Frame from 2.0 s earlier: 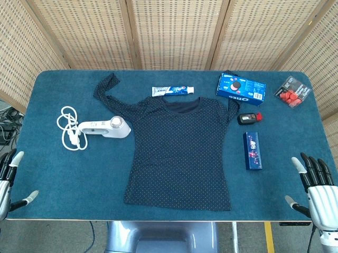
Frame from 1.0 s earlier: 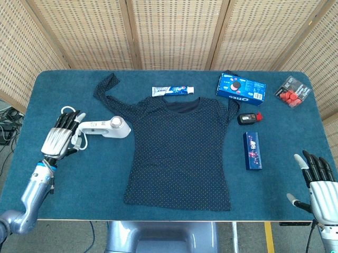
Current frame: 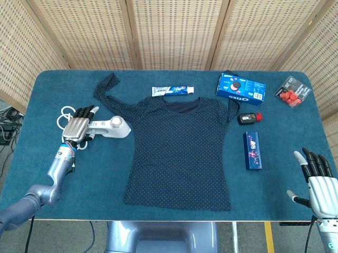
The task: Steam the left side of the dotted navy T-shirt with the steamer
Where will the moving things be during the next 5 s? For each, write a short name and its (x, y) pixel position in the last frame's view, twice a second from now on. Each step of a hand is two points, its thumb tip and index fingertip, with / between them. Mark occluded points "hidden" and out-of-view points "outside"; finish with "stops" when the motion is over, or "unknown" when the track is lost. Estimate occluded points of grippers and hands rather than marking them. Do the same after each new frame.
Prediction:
white handheld steamer with cord: (100, 128) (100, 128) (100, 128) (98, 124) (104, 120) (128, 121) (144, 130) (148, 134) (158, 144) (168, 161) (170, 171)
left robot hand: (93, 135)/(98, 107) (99, 134)/(104, 105) (102, 132)/(107, 106) (99, 128)/(100, 113) (102, 124)/(105, 108) (127, 125)/(133, 110) (146, 135)/(153, 122) (151, 140)/(159, 127) (162, 149)/(171, 138) (172, 167)/(183, 158) (173, 178)/(185, 171)
right robot hand: (288, 191)/(295, 152) (287, 191)/(293, 152) (287, 190)/(293, 152) (286, 191)/(292, 152) (286, 191)/(292, 152) (288, 190)/(295, 151) (290, 188)/(299, 149) stops

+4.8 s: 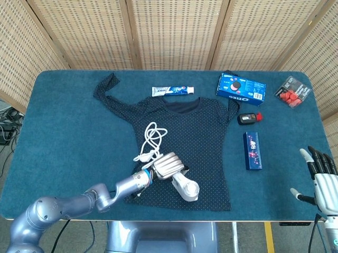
white handheld steamer with cord: (171, 171) (168, 171) (155, 159) (145, 147) (145, 157) (145, 166) (148, 173) (137, 165) (138, 161) (149, 155) (152, 146)
left robot hand: (175, 178)/(186, 171) (171, 178)/(183, 171) (157, 162)/(168, 154) (144, 150)/(154, 140) (145, 161)/(156, 152) (147, 172)/(158, 165) (150, 180)/(163, 173) (138, 171)/(151, 163) (138, 166)/(151, 156) (150, 159)/(162, 149) (153, 150)/(164, 139)

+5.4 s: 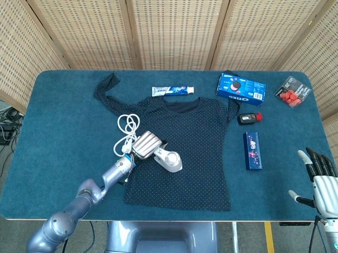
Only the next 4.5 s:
white handheld steamer with cord: (153, 150) (154, 164) (152, 167) (142, 158) (123, 136) (103, 122) (100, 124) (106, 130) stops
left robot hand: (155, 155)/(165, 145) (157, 170)/(169, 163) (155, 174)/(167, 167) (142, 163)/(154, 155) (122, 140)/(132, 128) (102, 124)/(108, 110) (100, 128)/(108, 109) (108, 136)/(118, 111) (108, 143)/(117, 112) (88, 155)/(89, 121)
right robot hand: (289, 191)/(298, 151) (289, 192)/(298, 151) (288, 192)/(297, 152) (287, 193)/(295, 153) (285, 194)/(292, 153) (283, 194)/(289, 155) (282, 195)/(288, 155) (282, 195)/(288, 155) (280, 198)/(286, 157) (286, 196)/(294, 156)

